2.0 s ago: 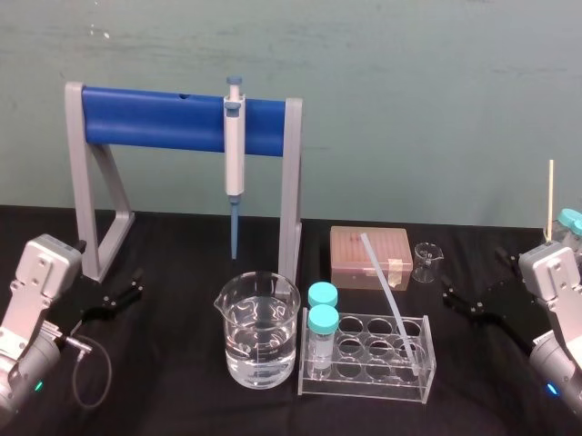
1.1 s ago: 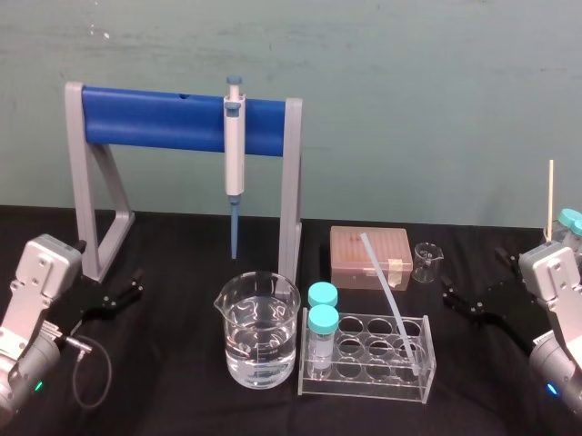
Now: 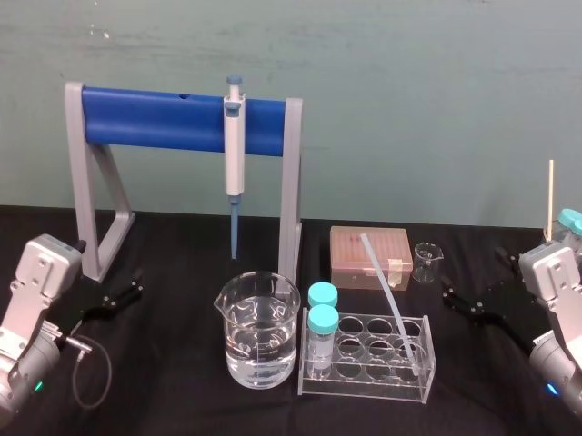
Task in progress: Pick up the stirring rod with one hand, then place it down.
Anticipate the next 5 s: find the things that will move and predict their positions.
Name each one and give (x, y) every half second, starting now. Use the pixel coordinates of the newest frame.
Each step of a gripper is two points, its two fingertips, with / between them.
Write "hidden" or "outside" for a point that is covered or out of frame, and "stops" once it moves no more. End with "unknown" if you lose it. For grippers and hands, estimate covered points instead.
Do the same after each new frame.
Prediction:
robot's right gripper: (444, 275)/(494, 250) (447, 270)/(498, 245) (427, 235)/(481, 207) (372, 234)/(421, 197) (348, 249)/(391, 216) (341, 260)/(381, 230) (344, 266)/(383, 236) (344, 266)/(383, 236) (348, 261)/(377, 240) (359, 255)/(369, 248) (364, 254)/(368, 251)

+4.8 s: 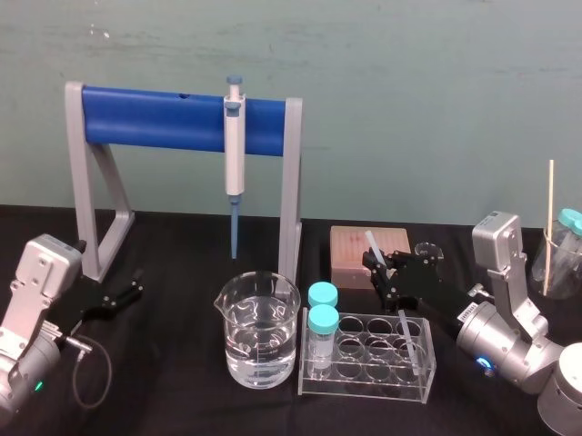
translucent white stirring rod: (396, 302) (398, 285) (404, 266) (426, 236) (441, 225) (443, 234) stops
robot's right gripper: (364, 254)/(368, 251) (365, 252)/(368, 249) (375, 207)/(379, 204) (403, 166)/(408, 163) (426, 177)/(430, 174) (424, 184)/(429, 181) stops

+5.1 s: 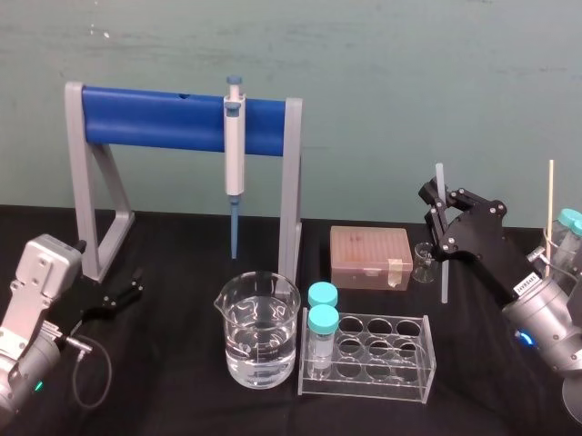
translucent white stirring rod: (443, 233) (443, 233) (443, 234) (435, 242) (414, 259) (405, 266) (401, 277) (398, 283) (397, 287) (393, 297) (390, 302)
robot's right gripper: (425, 183)/(429, 180) (425, 183)/(429, 180) (425, 183)/(429, 180) (413, 192)/(418, 189) (390, 212)/(394, 208) (379, 220)/(382, 217) (372, 232)/(375, 228) (371, 239)/(374, 236) (367, 240)/(375, 232) (357, 247)/(381, 221) (352, 254)/(387, 217)

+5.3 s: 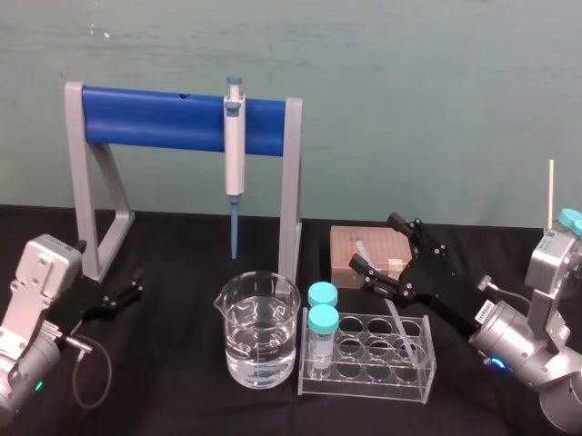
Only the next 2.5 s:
robot's right gripper: (352, 254)/(387, 217) (371, 220)/(414, 183) (426, 199)/(478, 176) (440, 232)/(491, 215) (427, 246)/(476, 229) (427, 245)/(477, 228)

